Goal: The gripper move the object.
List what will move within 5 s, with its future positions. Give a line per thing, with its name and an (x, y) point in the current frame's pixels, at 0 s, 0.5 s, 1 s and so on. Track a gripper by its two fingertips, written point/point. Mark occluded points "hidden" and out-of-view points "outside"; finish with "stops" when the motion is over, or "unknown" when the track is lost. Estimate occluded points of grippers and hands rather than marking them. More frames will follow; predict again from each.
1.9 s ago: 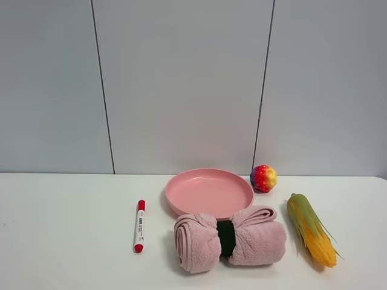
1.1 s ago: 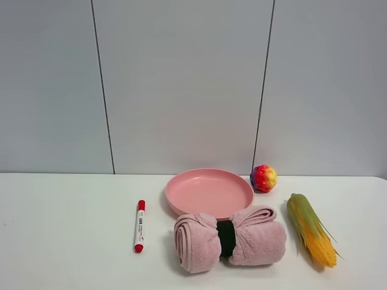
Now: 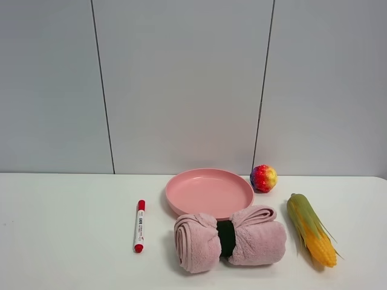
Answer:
black robot gripper: outside outside (307, 53)/(328, 80) (159, 98)/(192, 98) (190, 179)/(205, 167) (188, 206)/(204, 192) (159, 211)/(194, 187) (132, 195)/(181, 188) (117, 191)/(169, 198) (121, 211)/(167, 215) (121, 217)/(162, 221)

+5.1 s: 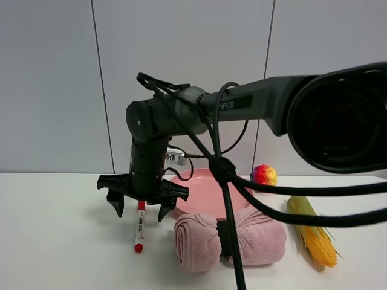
white marker with red cap: (140, 226) (140, 226) (140, 226) (139, 226) (129, 216) (121, 137) (146, 98) (172, 97) (227, 138) (300, 171) (298, 183)
black robot gripper: (120, 217)/(160, 221) (116, 216)/(155, 221) (125, 222)/(151, 224) (132, 226)/(146, 227) (124, 217)/(134, 216) (115, 138)/(126, 138) (139, 100)/(150, 99) (166, 101)/(176, 99) (219, 140)/(230, 137) (291, 171)/(303, 171) (291, 182)/(301, 182)

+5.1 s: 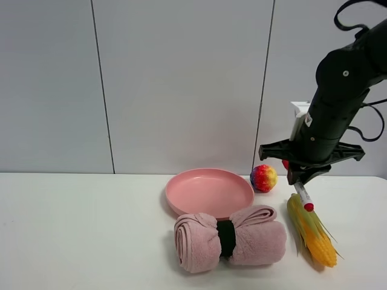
white marker with red cap: (298, 185) (281, 203) (276, 216) (276, 219) (271, 217) stops
black robot gripper: (291, 184)/(301, 184) (275, 201)/(285, 202) (271, 213)/(281, 214) (270, 217)/(281, 217) (266, 215)/(278, 215) (266, 214)/(285, 216) (267, 151)/(301, 150) (317, 65)/(366, 62) outside outside outside

